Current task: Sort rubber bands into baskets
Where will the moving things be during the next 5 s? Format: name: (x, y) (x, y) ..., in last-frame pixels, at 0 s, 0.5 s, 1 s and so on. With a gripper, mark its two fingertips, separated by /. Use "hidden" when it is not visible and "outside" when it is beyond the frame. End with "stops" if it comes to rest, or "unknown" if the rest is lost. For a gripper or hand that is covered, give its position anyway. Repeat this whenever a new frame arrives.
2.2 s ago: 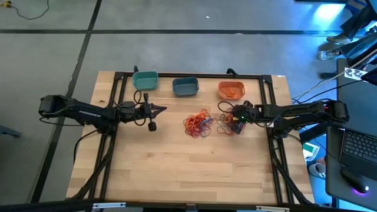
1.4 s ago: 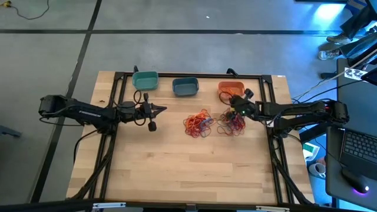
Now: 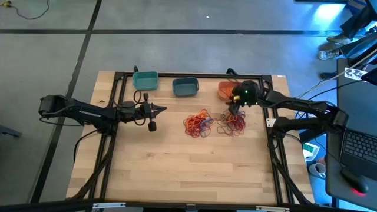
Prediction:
robot's right gripper: (225, 104)/(228, 99) (224, 125)/(225, 119) (223, 129)/(223, 124) (222, 124)/(222, 123) (221, 122)/(221, 122) (223, 123)/(224, 120) (223, 120)/(223, 119) (222, 117)/(222, 116) (219, 112)/(220, 112) (214, 108)/(214, 107) (210, 109)/(213, 104)

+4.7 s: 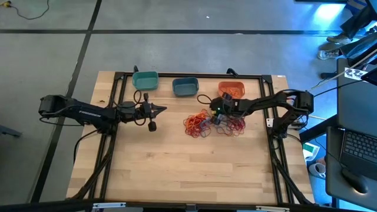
robot's right gripper: (212, 109)/(214, 106) (212, 112)/(215, 107) (216, 108)/(218, 105) (216, 104)/(216, 104) (216, 104)/(216, 104) (216, 102)/(216, 102) (226, 90)/(226, 90) (230, 89)/(232, 86) (216, 101)/(220, 95) (213, 107)/(217, 102) (215, 105)/(217, 103)

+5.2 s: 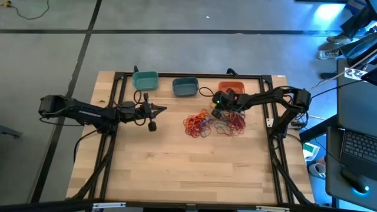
orange rubber band: (214, 106) (218, 105) (223, 100) (226, 93) stops
robot's right gripper: (218, 102)/(218, 102) (219, 99)/(219, 99) (232, 87)/(232, 87) (230, 90)/(234, 87) (220, 115)/(222, 109) (218, 119)/(220, 113) (219, 116)/(221, 112) (221, 110)/(221, 109) (224, 103)/(224, 103) (231, 89)/(231, 89) (232, 90)/(235, 87)

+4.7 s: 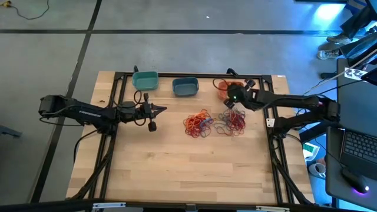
robot's right gripper: (233, 87)/(233, 87) (229, 97)/(232, 93) (231, 111)/(234, 108) (234, 111)/(236, 109) (235, 104)/(235, 104) (232, 88)/(233, 87) (230, 91)/(234, 87) (215, 107)/(218, 102) (197, 120)/(199, 113) (193, 122)/(194, 116) (193, 121)/(194, 116)

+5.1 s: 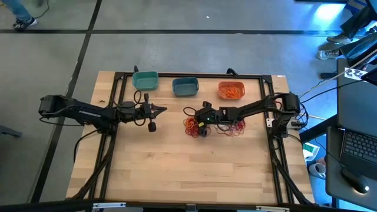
clump of orange rubber bands: (196, 120) (196, 120) (196, 120) (196, 120) (196, 120) (196, 120) (196, 120) (198, 118) (201, 115) stops
robot's right gripper: (193, 121)/(194, 117) (194, 116)/(194, 116) (196, 120)/(198, 116) (194, 121)/(195, 116) (193, 121)/(194, 116) (191, 125)/(191, 120) (192, 120)/(192, 120) (198, 118)/(198, 118) (204, 114)/(204, 114) (216, 121)/(218, 116) (215, 119)/(217, 115)

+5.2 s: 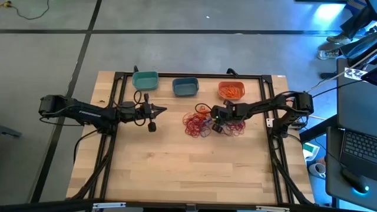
robot's right gripper: (215, 118)/(217, 115) (214, 120)/(216, 117) (215, 121)/(217, 118) (215, 120)/(216, 118) (218, 109)/(219, 109) (224, 98)/(224, 98) (233, 87)/(233, 87) (230, 90)/(234, 87) (207, 107)/(211, 101) (205, 114)/(207, 107) (205, 110)/(206, 106)

